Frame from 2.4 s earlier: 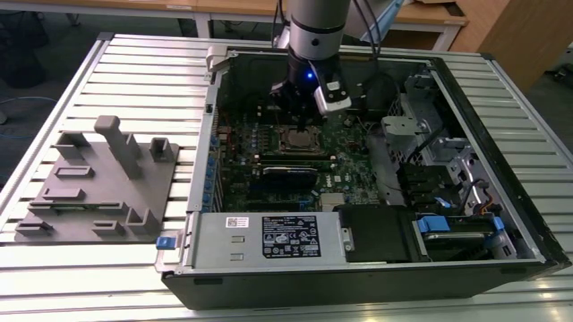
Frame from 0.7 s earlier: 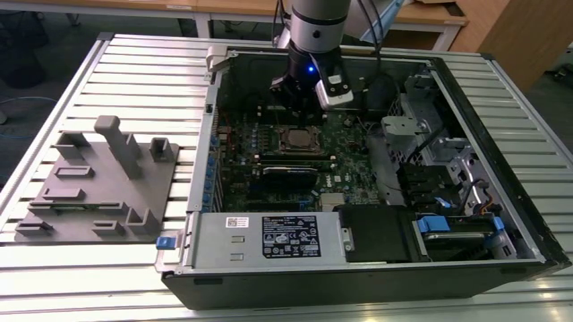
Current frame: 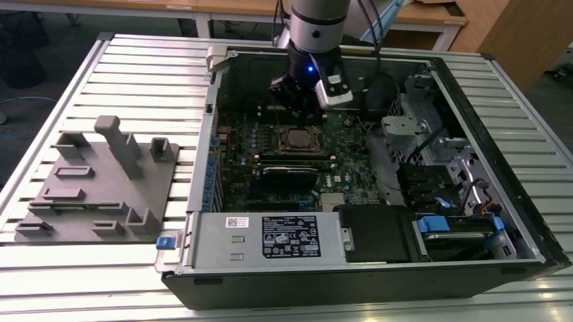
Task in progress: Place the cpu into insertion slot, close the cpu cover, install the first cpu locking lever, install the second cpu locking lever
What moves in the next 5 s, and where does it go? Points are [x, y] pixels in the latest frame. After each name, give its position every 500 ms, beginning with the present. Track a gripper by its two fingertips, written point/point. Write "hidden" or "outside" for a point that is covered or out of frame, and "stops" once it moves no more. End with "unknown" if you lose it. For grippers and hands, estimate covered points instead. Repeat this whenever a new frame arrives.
gripper: [302, 130]/[302, 130] [300, 130]/[300, 130] [296, 130]/[296, 130] [293, 130]/[293, 130] [292, 130]/[292, 130] [291, 130]/[291, 130] [288, 131]/[288, 131] [287, 131]/[287, 131] [287, 129]/[287, 129] stops

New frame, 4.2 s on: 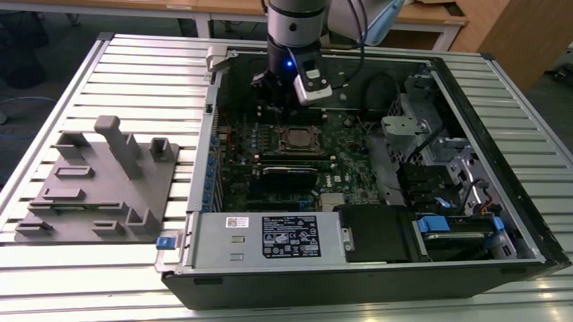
gripper: [287, 128]/[287, 128] [287, 127]/[287, 127] [281, 127]/[281, 127] [276, 127]/[276, 127] [275, 127]/[275, 127] [275, 127]/[274, 127] [273, 127]/[273, 127] [272, 126]/[271, 126] [271, 123]/[271, 123] [271, 119]/[270, 119] [270, 118]/[270, 118]

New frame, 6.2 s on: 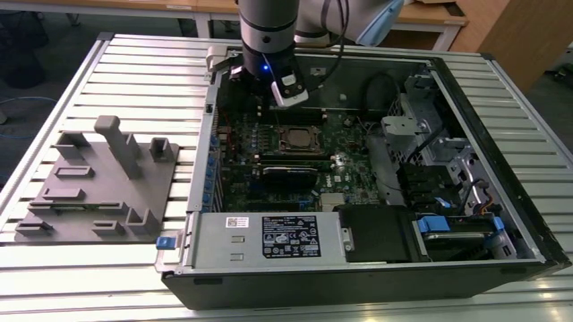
metal CPU locking lever: [278, 117] [282, 118] [286, 118] [290, 119] stops
gripper: [268, 112]/[268, 112] [271, 112]/[271, 112] [277, 112]/[276, 112] [282, 112]/[282, 112] [285, 112]/[285, 112] [286, 113]/[285, 113] [286, 117]/[285, 117] [286, 119]/[285, 119] stops

